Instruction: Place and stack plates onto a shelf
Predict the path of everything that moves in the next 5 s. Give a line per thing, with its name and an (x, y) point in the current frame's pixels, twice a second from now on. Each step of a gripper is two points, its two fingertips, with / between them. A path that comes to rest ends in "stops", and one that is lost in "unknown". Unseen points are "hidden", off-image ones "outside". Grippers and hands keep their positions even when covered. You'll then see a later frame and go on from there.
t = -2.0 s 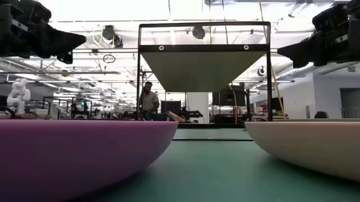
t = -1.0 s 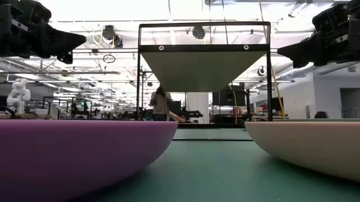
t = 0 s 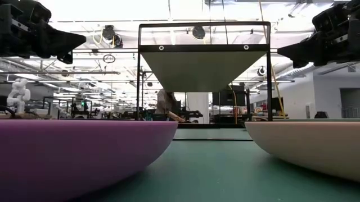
robot's left gripper: (85, 38)/(85, 38) (85, 38)/(85, 38) (85, 38)/(85, 38) (85, 38)/(85, 38) (85, 38)/(85, 38) (85, 38)/(85, 38) (85, 38)/(85, 38) (85, 39)/(85, 39) (88, 25)/(88, 25) outside outside
robot's right gripper: (278, 60)/(278, 60) (278, 60)/(278, 60) (275, 60)/(275, 60) (275, 60)/(275, 60) (279, 50)/(279, 50) (270, 17)/(270, 17) outside (255, 12)/(255, 12) (253, 10)/(253, 10) (253, 12)/(253, 12) (244, 5)/(244, 5)

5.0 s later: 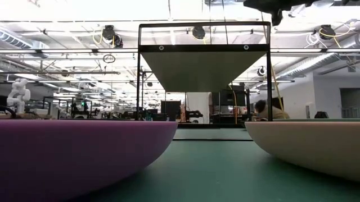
black plate: hidden hidden hidden hidden hidden hidden hidden hidden (263, 125) (261, 113) (265, 97)
robot's left gripper: outside outside outside outside (141, 2)/(141, 2) (139, 6)/(139, 6) (139, 6)/(139, 6) (140, 6)/(140, 6) (140, 5)/(140, 5) (138, 9)/(138, 9) (130, 22)/(130, 22)
robot's right gripper: (244, 5)/(244, 5) (244, 1)/(244, 1) (250, 34)/(250, 34) (260, 61)/(260, 62) (264, 82)/(272, 84) (281, 101)/(300, 103) (285, 117)/(302, 121) (297, 125)/(307, 128) (296, 128)/(297, 128) (289, 113)/(289, 113) (293, 101)/(293, 101)

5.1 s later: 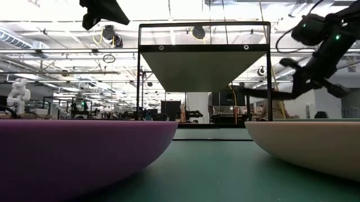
black plate: (266, 94) (256, 55) (243, 29) (220, 19) (199, 33) (191, 47) hidden hidden hidden hidden hidden
robot's right gripper: (292, 96)/(292, 96) (281, 59)/(281, 59) (263, 37)/(263, 37) (238, 32)/(238, 32) (223, 46)/(223, 46) (218, 60)/(218, 60) (220, 70)/(220, 70) (223, 72)/(223, 73) (223, 77)/(224, 78) (220, 75)/(224, 78) (220, 75)/(227, 79)

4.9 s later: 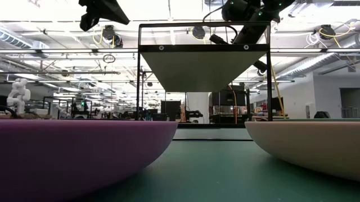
robot's left gripper: (129, 23)/(129, 23) (129, 23)/(129, 23) (129, 23)/(129, 23) (129, 23)/(129, 23) (129, 23)/(129, 23) (129, 23)/(129, 23) (113, 40)/(113, 40) (71, 66)/(74, 64) (30, 100)/(40, 98) (19, 118)/(34, 116) (12, 131)/(29, 129)
robot's right gripper: (220, 75)/(227, 79) (223, 77)/(224, 77) (224, 77)/(225, 77) (220, 74)/(222, 76) (221, 75)/(225, 77) (221, 75)/(225, 77) (223, 62)/(232, 68) (224, 53)/(233, 60) (223, 52)/(232, 59) (225, 54)/(234, 60) (225, 54)/(234, 61)

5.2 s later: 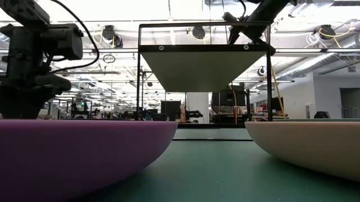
purple plate: hidden hidden (73, 104) (77, 65) (104, 35) (142, 9) (169, 8) (188, 25) (191, 29) (194, 32) (196, 36)
robot's left gripper: (14, 131)/(27, 130) (22, 130)/(23, 130) (43, 105)/(44, 105) (45, 79)/(46, 79) (74, 57)/(74, 56) (118, 35)/(118, 34) (148, 37)/(149, 37) (160, 53)/(161, 51) (159, 54)/(160, 52) (155, 62)/(157, 60) (154, 64)/(159, 58)
robot's right gripper: (226, 54)/(234, 61) (227, 55)/(236, 62) (226, 54)/(235, 61) (226, 54)/(235, 61) (226, 54)/(235, 61) (226, 54)/(235, 61) (237, 44)/(245, 51) (247, 41)/(256, 48) stops

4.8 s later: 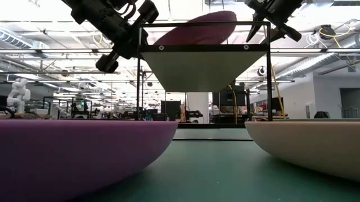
purple plate: (195, 34) (197, 40) (199, 43) stops
robot's left gripper: (156, 63)/(157, 60) (153, 64)/(160, 56) (157, 60)/(163, 51) (155, 59)/(162, 48) (148, 52)/(159, 32) (137, 45)/(148, 25) (137, 44)/(148, 25) (137, 44)/(148, 25) (137, 43)/(148, 23) (131, 49)/(143, 30) (129, 51)/(141, 32)
robot's right gripper: (248, 42)/(257, 48) (248, 43)/(257, 49) (250, 45)/(260, 50) (264, 54)/(275, 58) (277, 79)/(290, 83) (297, 96)/(311, 98) (292, 103)/(304, 104) (290, 111)/(302, 113) (296, 119)/(302, 118) (303, 127)/(306, 126) (316, 116)/(316, 116)

